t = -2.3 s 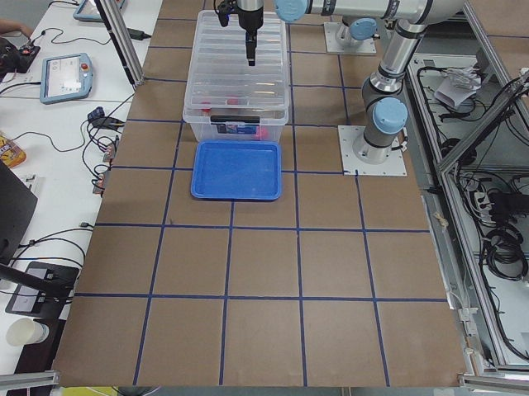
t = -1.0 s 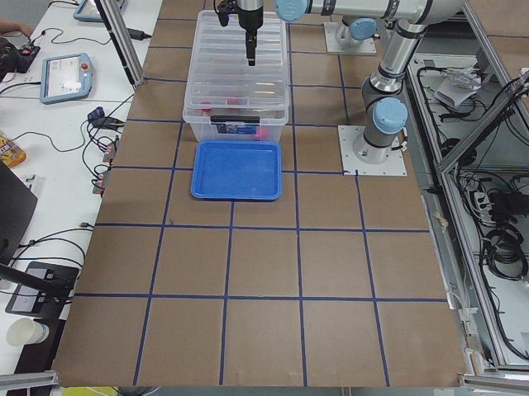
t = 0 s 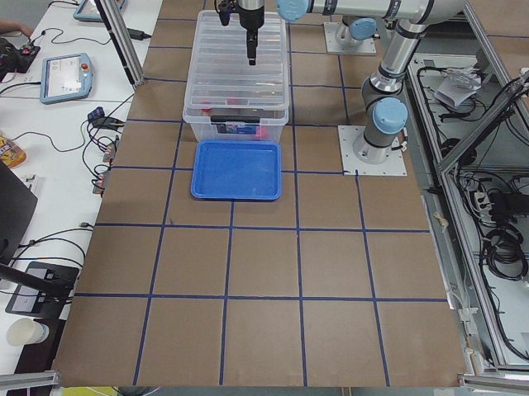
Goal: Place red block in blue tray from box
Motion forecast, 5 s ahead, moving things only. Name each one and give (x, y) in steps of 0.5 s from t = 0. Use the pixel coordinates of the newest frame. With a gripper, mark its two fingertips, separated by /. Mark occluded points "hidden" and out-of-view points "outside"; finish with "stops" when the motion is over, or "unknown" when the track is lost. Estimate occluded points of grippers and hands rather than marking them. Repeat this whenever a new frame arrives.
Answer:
clear plastic box lid: (239, 59) (240, 51) (240, 43) (241, 35) (241, 30) stops
robot's left gripper: (252, 66)/(253, 49) (255, 67)/(256, 51) (256, 67)/(256, 51) (255, 68)/(256, 52) (252, 75)/(252, 59) (244, 93)/(244, 76) (236, 100)/(238, 84) (235, 109)/(238, 93) (237, 118)/(239, 103) (238, 124)/(239, 108) (236, 129)/(237, 116)
robot's right gripper: (243, 19)/(245, 8) (244, 18)/(246, 4) (245, 8)/outside outside outside outside outside outside outside stops

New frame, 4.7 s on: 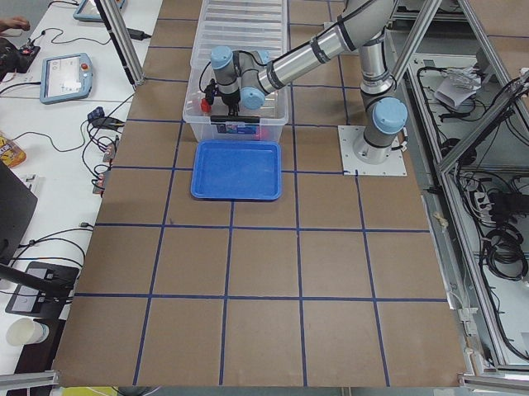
red block: hidden hidden hidden hidden (222, 102) (228, 131) (234, 160) (237, 168) (240, 172) stops
robot's left gripper: (237, 127)/(238, 112) (236, 128)/(236, 119) (233, 122)/(233, 116) (227, 99)/(228, 93) (222, 112)/(224, 105) (228, 153)/(230, 146) (237, 169)/(238, 162) (234, 162)/(237, 145) (230, 111)/(235, 93) (240, 61)/(242, 46) (244, 61)/(245, 46)

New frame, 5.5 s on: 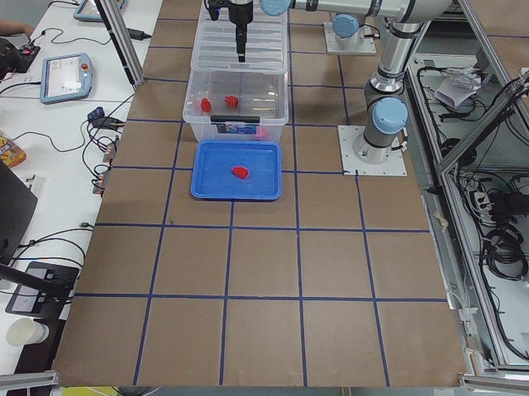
clear plastic box lid: (241, 27) (240, 38) (240, 49) (240, 49) (240, 49) (240, 51) (239, 55) (239, 59) stops
robot's left gripper: (242, 63)/(243, 48) (241, 63)/(242, 48) (242, 62)/(243, 47) (243, 74)/(243, 59) (243, 96)/(241, 82) (244, 84)/(243, 71) (246, 71)/(245, 57) (244, 69)/(243, 54) (245, 67)/(245, 52) stops
robot's right gripper: outside outside (246, 5)/outside (247, 6)/outside (246, 5)/outside (247, 7)/outside (246, 12)/(246, 2) (245, 13)/(245, 2) (243, 0)/outside outside outside

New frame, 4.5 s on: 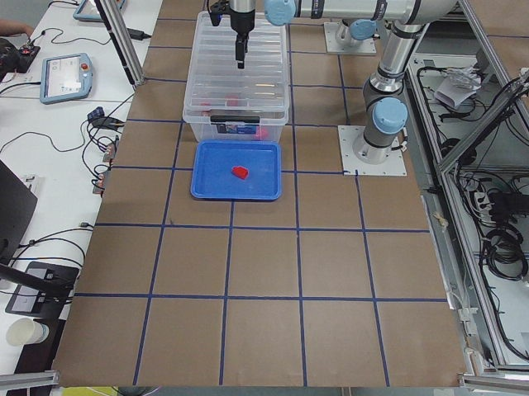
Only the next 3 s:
robot's left gripper: (241, 69)/(244, 54) (245, 68)/(248, 54) (248, 58)/(251, 42) (254, 56)/(256, 40) (256, 57)/(258, 41) stops

